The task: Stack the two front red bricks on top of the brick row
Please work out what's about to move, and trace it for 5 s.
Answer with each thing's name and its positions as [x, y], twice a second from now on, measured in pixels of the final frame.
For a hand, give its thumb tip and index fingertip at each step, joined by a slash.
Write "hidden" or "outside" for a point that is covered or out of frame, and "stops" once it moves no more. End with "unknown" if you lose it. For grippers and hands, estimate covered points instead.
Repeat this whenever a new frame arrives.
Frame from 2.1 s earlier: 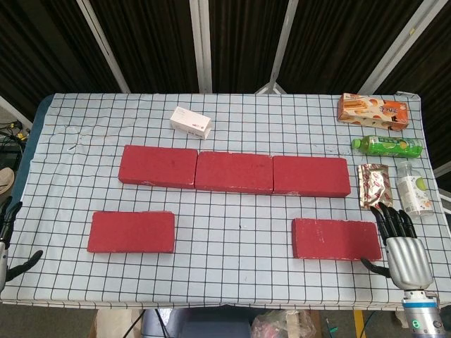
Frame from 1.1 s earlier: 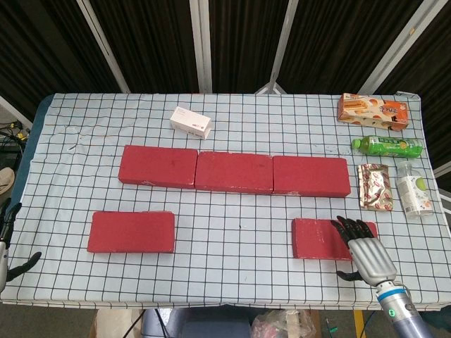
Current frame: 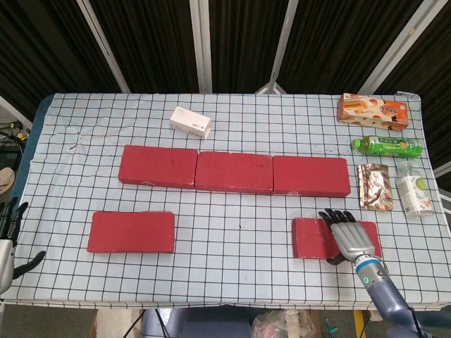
red brick: [336, 239] [335, 240] [336, 226] [334, 200] [305, 168] [284, 165] [279, 166] [278, 167] stops
right hand: [327, 260]/[319, 213] [329, 260]/[323, 215] [330, 247]/[325, 202] [327, 222]/[323, 176] [296, 188]/[292, 144] [276, 182]/[270, 140] [272, 183]/[266, 142] [271, 183]/[265, 143] stops

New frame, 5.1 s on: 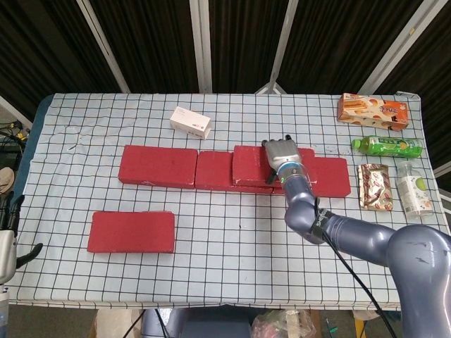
left hand: [42, 244]/[23, 196] [42, 244]/[25, 196] [42, 244]/[24, 196] [42, 244]/[25, 196] [42, 244]/[24, 196] [42, 244]/[23, 196] [44, 244]/[27, 196] [52, 245]/[36, 197] [72, 247]/[65, 197] [100, 249]/[107, 199] [116, 255]/[130, 208]
right hand: [268, 182]/[263, 142] [267, 183]/[263, 143] [268, 184]/[264, 144] [269, 184]/[265, 145] [271, 187]/[265, 145] [271, 187]/[264, 143] [285, 189]/[277, 140] [325, 213]/[324, 159] [354, 239]/[364, 185] [368, 252]/[385, 201] [369, 252]/[388, 200]

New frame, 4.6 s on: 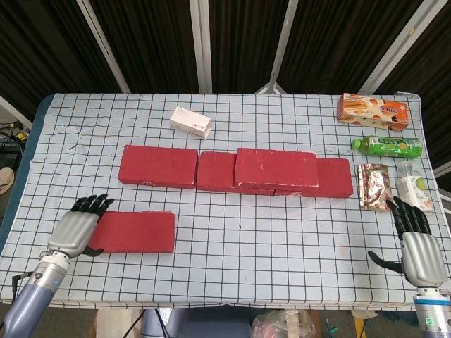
red brick: [132, 232] [132, 232] [132, 232] [132, 231] [132, 229] [136, 216] [139, 185] [150, 161] [162, 153] [170, 154] [179, 157]
left hand: [103, 250]/[113, 200] [120, 256]/[135, 210] [124, 255]/[139, 210] [122, 250]/[135, 205] [121, 248]/[134, 205] [125, 236]/[136, 193] [130, 205]/[140, 160] [142, 180]/[152, 135] [154, 172]/[163, 129] [162, 173]/[172, 131] [169, 175]/[181, 133]
right hand: [369, 252]/[386, 201] [370, 252]/[388, 200] [369, 253]/[386, 201] [371, 252]/[389, 201] [370, 253]/[388, 202] [370, 253]/[388, 202] [373, 250]/[393, 200] [377, 248]/[397, 199] stops

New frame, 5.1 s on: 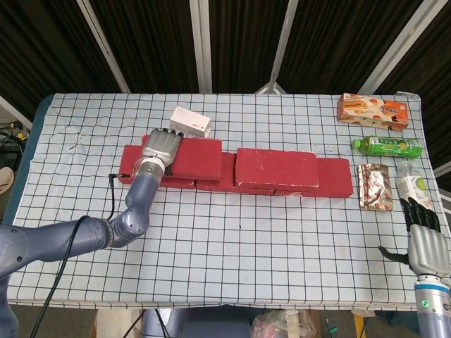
red brick: [181, 158] [186, 161] [190, 161] [193, 162] stops
left hand: [171, 175]/[183, 134] [176, 177]/[188, 137] [180, 177]/[191, 137] [182, 177]/[195, 137] [184, 177]/[196, 138] [185, 178]/[197, 138] [186, 179]/[197, 139] stops

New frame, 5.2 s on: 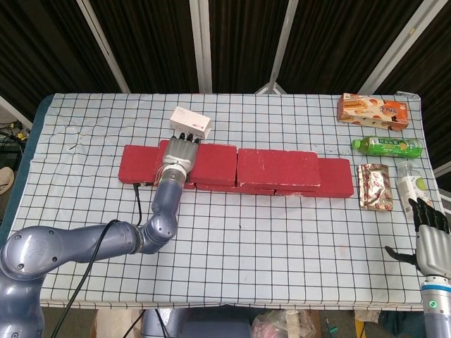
left hand: [189, 180]/[199, 139] [166, 175]/[175, 132] [135, 173]/[142, 136] [128, 181]/[136, 146] [135, 186]/[144, 150] [141, 188]/[150, 153] [146, 189]/[156, 154] [149, 191]/[158, 155] [149, 191]/[159, 155] stops

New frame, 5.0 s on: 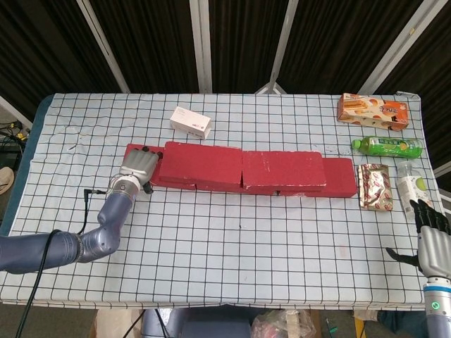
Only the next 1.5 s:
left hand: [152, 192]/[162, 155] [139, 194]/[148, 157] [103, 214]/[107, 172] [69, 236]/[66, 193]
right hand: [387, 249]/[410, 201] [384, 248]/[406, 200] [378, 247]/[397, 198] [374, 246]/[392, 197]

